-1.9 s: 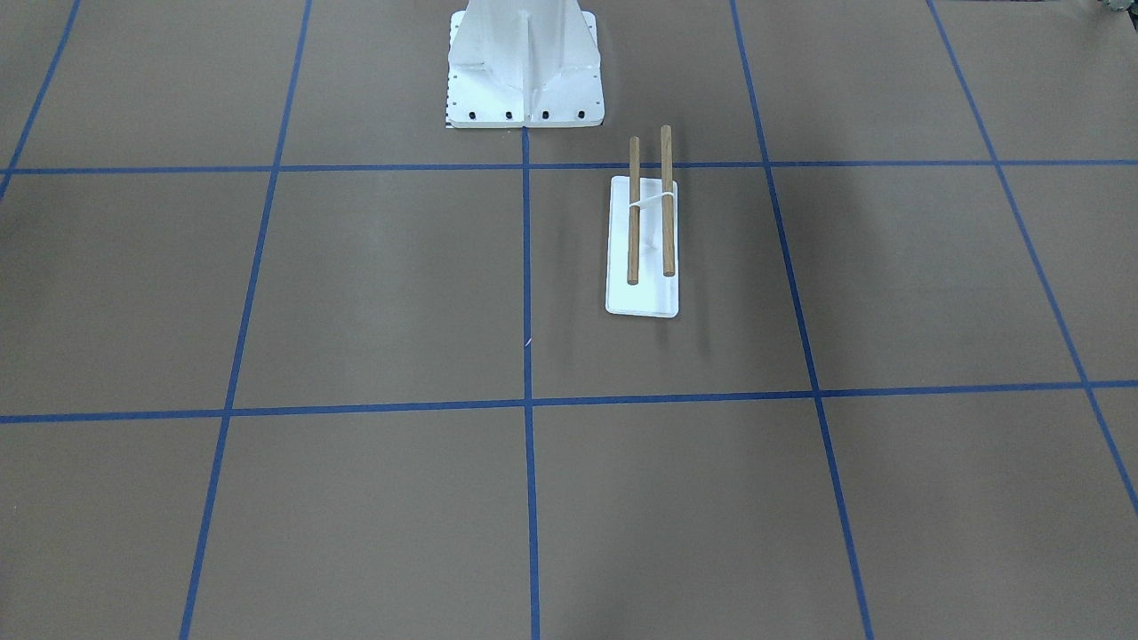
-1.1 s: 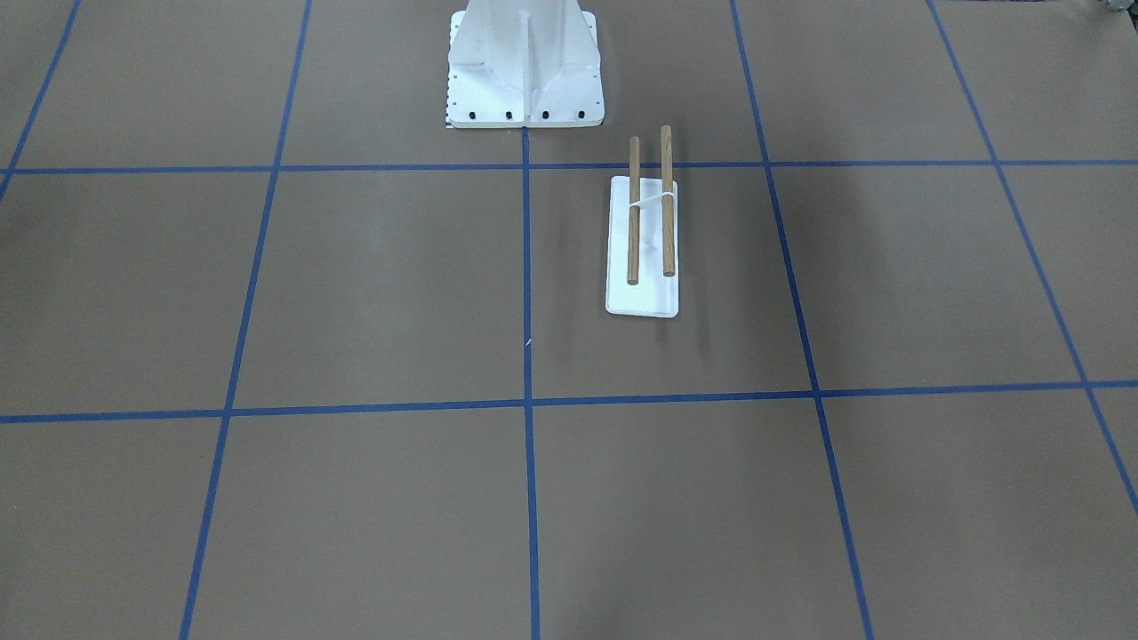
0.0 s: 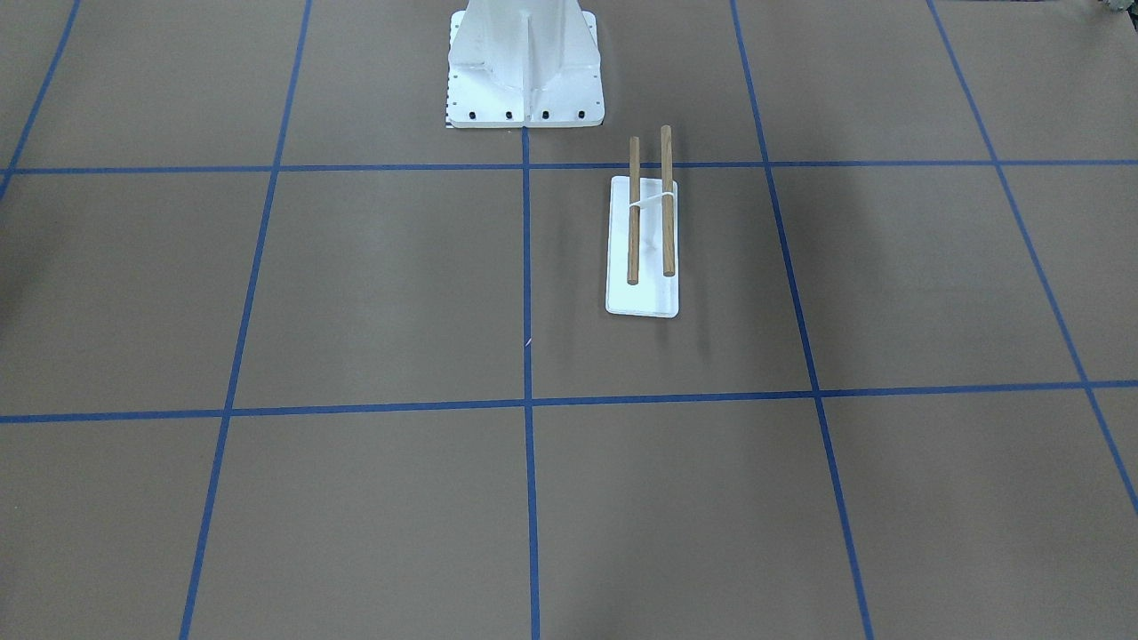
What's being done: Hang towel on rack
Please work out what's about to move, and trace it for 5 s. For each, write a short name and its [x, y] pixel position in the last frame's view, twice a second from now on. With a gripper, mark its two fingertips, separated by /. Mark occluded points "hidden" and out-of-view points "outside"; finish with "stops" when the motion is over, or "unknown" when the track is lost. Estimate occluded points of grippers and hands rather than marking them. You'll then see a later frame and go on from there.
grey and blue towel: hidden [21, 473] [146, 441] [349, 390] [460, 352] [520, 309] [553, 286] [557, 285] [560, 284] [569, 280] [579, 276]
robot's left gripper: outside outside outside [1067, 313]/[1006, 302] [844, 287]/[795, 293] [691, 246]/[640, 260] [633, 228]/[581, 243] [611, 229]/[563, 243] [590, 232]/[560, 239] [573, 234]/[572, 234] [573, 233]/[572, 234]
robot's right gripper: outside outside [101, 425]/[99, 426] [325, 354]/[324, 355] [444, 301]/[443, 302] [512, 258]/[512, 259] [545, 236]/[544, 237] [548, 234]/[547, 234] [549, 233]/[548, 234] [548, 233]/[547, 233] [544, 219]/[537, 224]

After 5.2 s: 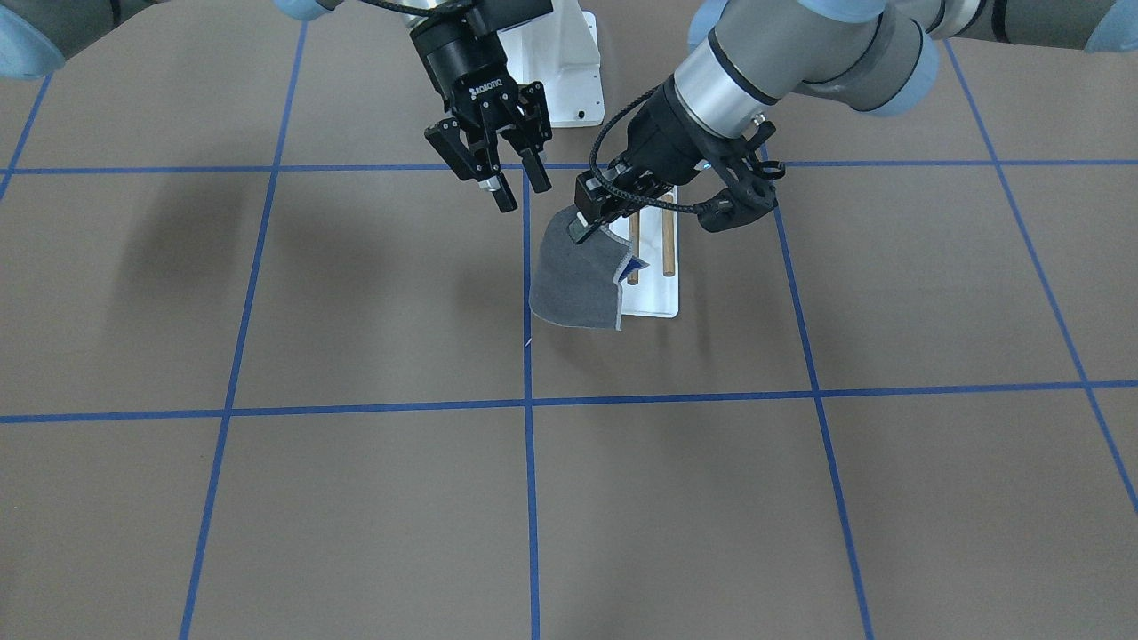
grey and blue towel: [583, 274] [587, 258] [590, 242] [607, 230] [627, 226] [633, 231] [640, 237] stops
robot's left gripper: [574, 237]/[574, 237] [578, 223]/[577, 223] [596, 192]/[596, 192] [612, 177]/[611, 177] [670, 182]/[669, 181] [725, 211]/[724, 211] [738, 241]/[737, 241] [764, 261]/[729, 248] [856, 301]/[798, 282] [1044, 324]/[971, 305] outside
robot's right gripper: [542, 192]/[511, 211] [507, 188]/[445, 219] [404, 261]/[322, 293] [207, 337]/[110, 372] [2, 394]/outside outside outside outside outside outside outside

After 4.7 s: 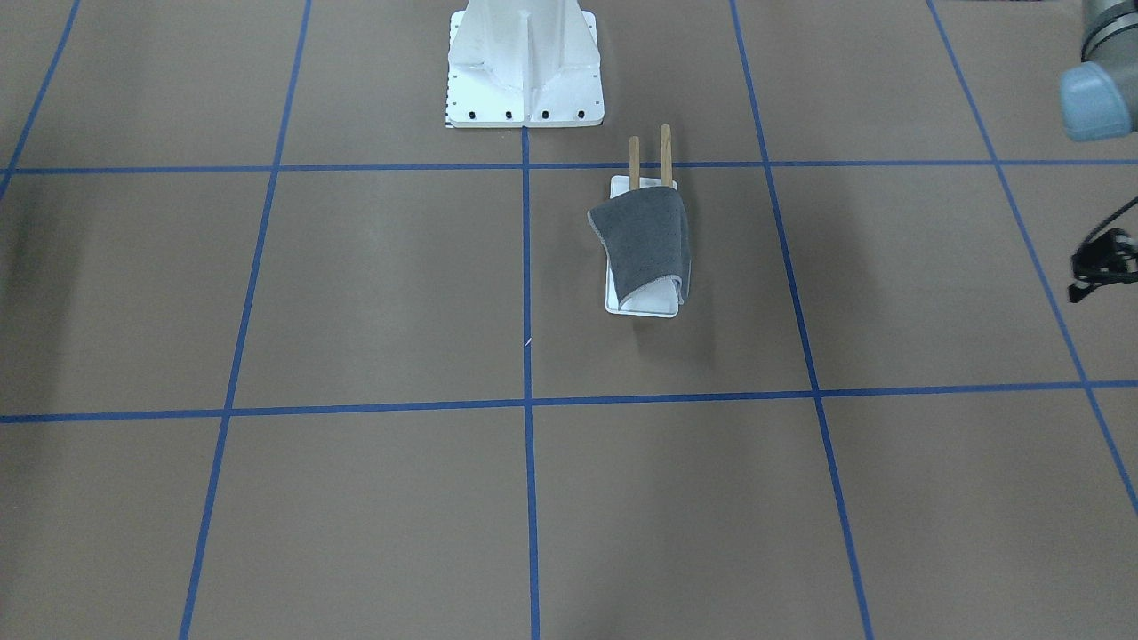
robot's left gripper: outside/[1072, 298] outside outside outside outside outside outside outside outside outside outside

